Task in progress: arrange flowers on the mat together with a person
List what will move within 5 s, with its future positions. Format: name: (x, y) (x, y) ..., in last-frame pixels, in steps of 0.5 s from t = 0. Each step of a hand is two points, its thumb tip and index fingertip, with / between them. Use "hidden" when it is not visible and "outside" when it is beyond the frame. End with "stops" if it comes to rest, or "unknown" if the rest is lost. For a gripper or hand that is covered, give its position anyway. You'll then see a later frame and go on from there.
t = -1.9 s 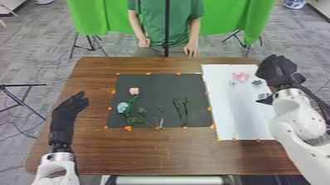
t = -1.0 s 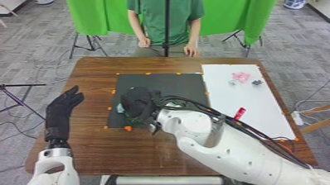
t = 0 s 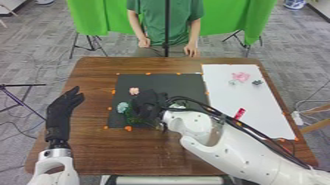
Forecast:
left robot hand: (84, 97)/(79, 86) (84, 95)/(79, 85) (83, 95)/(79, 85) (83, 95)/(79, 85) (83, 95)/(79, 85) (82, 95)/(78, 85) (82, 95)/(78, 85) (85, 91)/(80, 80) (90, 81)/(85, 70) (97, 82)/(94, 72) (103, 85)/(101, 75)
right robot hand: (138, 113)/(135, 108) (142, 113)/(138, 108) (142, 114)/(138, 108) (141, 113)/(136, 106) (142, 115)/(137, 108) (144, 119)/(135, 112) (144, 122)/(132, 113) (161, 108)/(152, 97) (201, 72)/(202, 56) (216, 76)/(222, 63) (221, 83)/(229, 73)
human hand on the left: (149, 41)/(147, 46) (149, 41)/(147, 46) (149, 41)/(147, 46) (149, 41)/(147, 46) (149, 41)/(147, 46) (149, 41)/(147, 46) (149, 41)/(147, 46) (149, 41)/(148, 46) (150, 41)/(149, 46) (133, 37)/(129, 43) (161, 55)/(163, 58)

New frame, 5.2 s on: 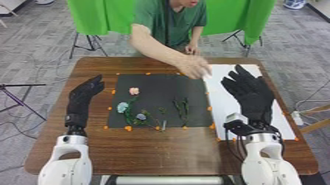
small pale blue flower: hidden hidden (161, 102) (160, 112) (162, 109) stops
left robot hand: (104, 85)/(102, 75) (108, 78)/(106, 68) (111, 71)/(108, 61) (110, 69)/(107, 59) (107, 70)/(104, 60) (105, 72)/(102, 62) (102, 75)/(99, 64) (101, 76)/(98, 65) stops
right robot hand: (222, 82)/(229, 72) (219, 77)/(226, 67) (218, 69)/(225, 61) (219, 67)/(226, 59) (220, 66)/(227, 58) (236, 62)/(238, 51) (247, 63)/(252, 51) (249, 70)/(256, 60) (252, 78)/(257, 68) (254, 86)/(257, 77) (253, 86)/(255, 79)
human hand on the left: (203, 76)/(211, 73) (227, 84)/(232, 81) (160, 98)/(158, 104) (160, 108)/(157, 113) (144, 73)/(141, 82) (140, 29)/(137, 35) (150, 42)/(148, 47) stops

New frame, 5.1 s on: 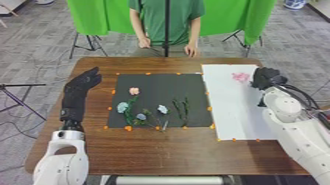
dark purple flower: (255, 84) hidden hidden hidden hidden (182, 96) stops
left robot hand: (101, 78)/(98, 67) (98, 81)/(95, 70) (99, 82)/(95, 72) (99, 83)/(96, 72) (99, 82)/(96, 72) (99, 81)/(96, 71) (100, 80)/(97, 70) (101, 79)/(98, 69) (106, 77)/(103, 66) (111, 74)/(108, 64) (115, 73)/(112, 63)
right robot hand: (253, 86)/(255, 79) (235, 58)/(232, 52) (200, 76)/(197, 70) (181, 89)/(176, 82) (183, 94)/(178, 88) (187, 92)/(181, 85) (192, 76)/(185, 68) (197, 61)/(188, 51) (204, 67)/(200, 58) (211, 73)/(212, 65) (216, 76)/(221, 68)
human hand on the left: (150, 42)/(148, 47) (150, 42)/(148, 47) (150, 42)/(148, 47) (150, 42)/(148, 47) (150, 42)/(148, 47) (150, 42)/(148, 47) (150, 42)/(148, 47) (150, 42)/(148, 47) (145, 43)/(145, 50) (141, 44)/(142, 52) (166, 55)/(169, 60)

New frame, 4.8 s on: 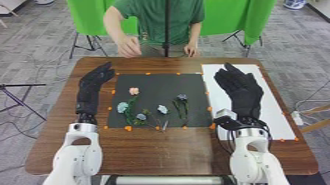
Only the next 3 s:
large pink flower: hidden hidden (196, 103) (192, 111) stops
human hand on the left: (138, 45)/(140, 54) (207, 69)/(212, 70) (211, 94)/(218, 91) (180, 95)/(186, 95) (128, 11)/(123, 20) (145, 37)/(143, 43) (146, 39)/(144, 45)
human hand on the right: (185, 49)/(187, 54) (186, 50)/(189, 55) (185, 50)/(188, 55) (184, 50)/(187, 55) (184, 49)/(187, 55) (192, 36)/(194, 42) (186, 40)/(184, 47)

